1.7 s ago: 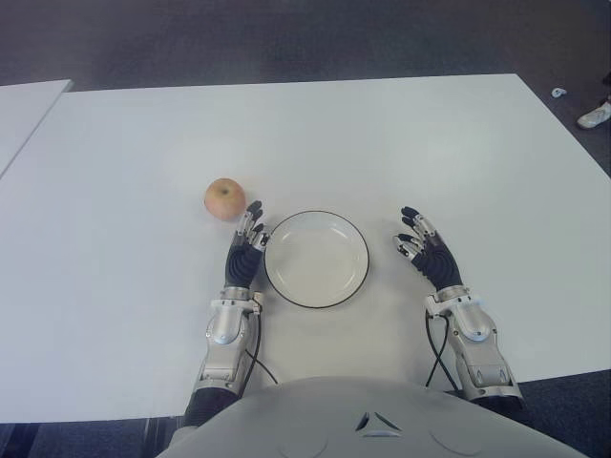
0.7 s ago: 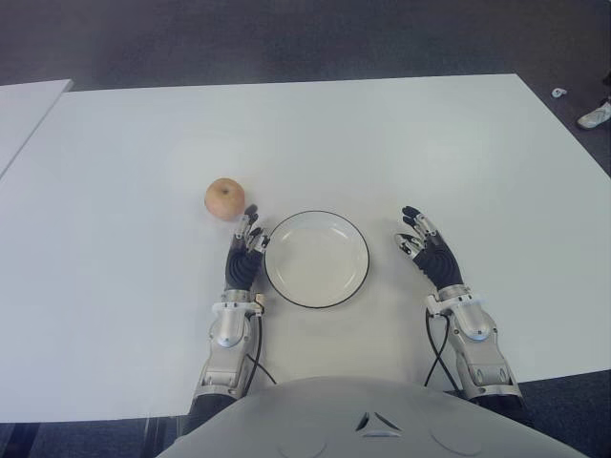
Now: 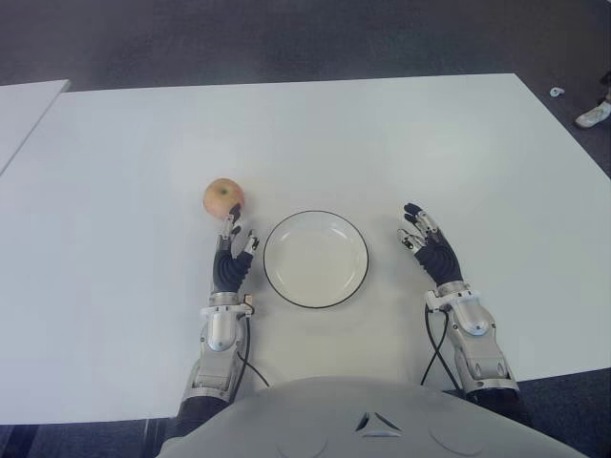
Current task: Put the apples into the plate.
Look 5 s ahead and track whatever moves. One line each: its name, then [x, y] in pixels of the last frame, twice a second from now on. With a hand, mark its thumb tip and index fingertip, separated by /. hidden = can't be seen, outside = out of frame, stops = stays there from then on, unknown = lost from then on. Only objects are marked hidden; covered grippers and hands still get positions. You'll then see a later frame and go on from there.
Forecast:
left robot hand: [256, 239]/[238, 205] [258, 230]/[236, 192] [260, 221]/[234, 180] [257, 214]/[230, 167] [252, 208]/[226, 153] [246, 204]/[222, 148] [242, 200]/[219, 149] [244, 197]/[224, 150] [249, 197]/[232, 151] [253, 198]/[238, 153] [257, 200]/[243, 156]
right robot hand: [400, 231]/[406, 205] [402, 227]/[408, 202] [403, 223]/[410, 200] [403, 220]/[410, 197] stops

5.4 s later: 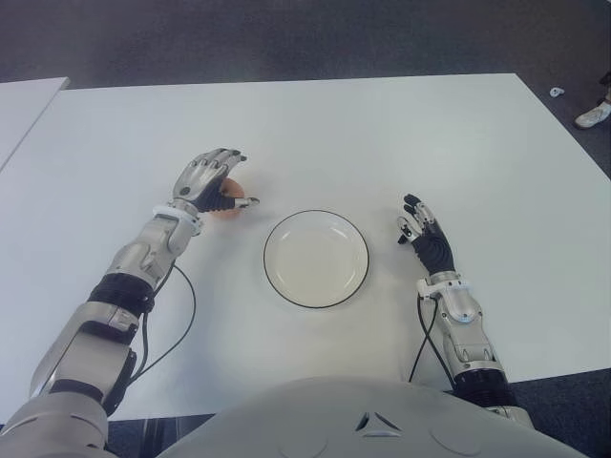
red-yellow apple: [225, 198] [225, 198] [226, 198] [227, 198] [228, 198] [229, 198] [230, 198] [230, 197] [230, 197] [233, 187] [240, 172]
left robot hand: [259, 201]/[245, 158] [260, 204]/[248, 163] [262, 207]/[249, 167] [263, 208]/[249, 172] [263, 209]/[248, 176] [264, 209]/[247, 183] [265, 209]/[249, 183] [266, 208]/[248, 183] [266, 207]/[248, 183] [271, 202]/[253, 174] [280, 193]/[264, 159]
right robot hand: [399, 219]/[406, 197] [398, 219]/[405, 198] [399, 221]/[406, 198] [401, 224]/[409, 200] [402, 228]/[412, 202] [405, 231]/[414, 204] [408, 229]/[417, 204] [411, 227]/[420, 202] stops

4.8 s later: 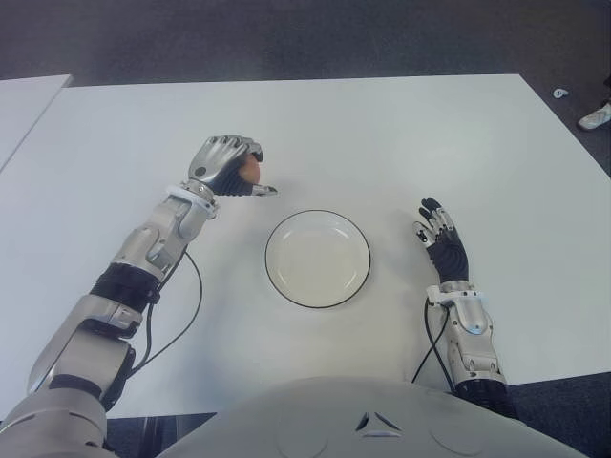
red-yellow apple: [238, 173] [243, 171] [246, 172] [291, 190] [308, 218] [320, 230] [322, 238] [324, 243] [325, 243] stops
left robot hand: [277, 192]/[261, 159] [284, 194]/[268, 157] [285, 198]/[273, 159] [325, 224]/[319, 179] [337, 255]/[338, 210] [347, 266]/[349, 221] [351, 273]/[350, 230] [353, 276]/[349, 236] [355, 276]/[351, 237] [358, 273]/[352, 234] [360, 277]/[362, 231]

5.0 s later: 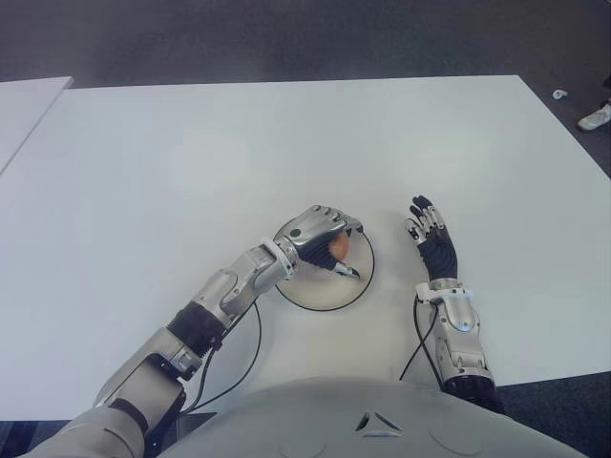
left robot hand: [360, 277]/[362, 231] [359, 280]/[369, 226] [351, 274]/[358, 220] [346, 256]/[347, 205] [332, 230]/[327, 182] [308, 216]/[299, 179] [284, 203]/[271, 175] [269, 197]/[255, 179] [269, 204]/[254, 192] [266, 215]/[250, 202] [267, 218]/[250, 205]

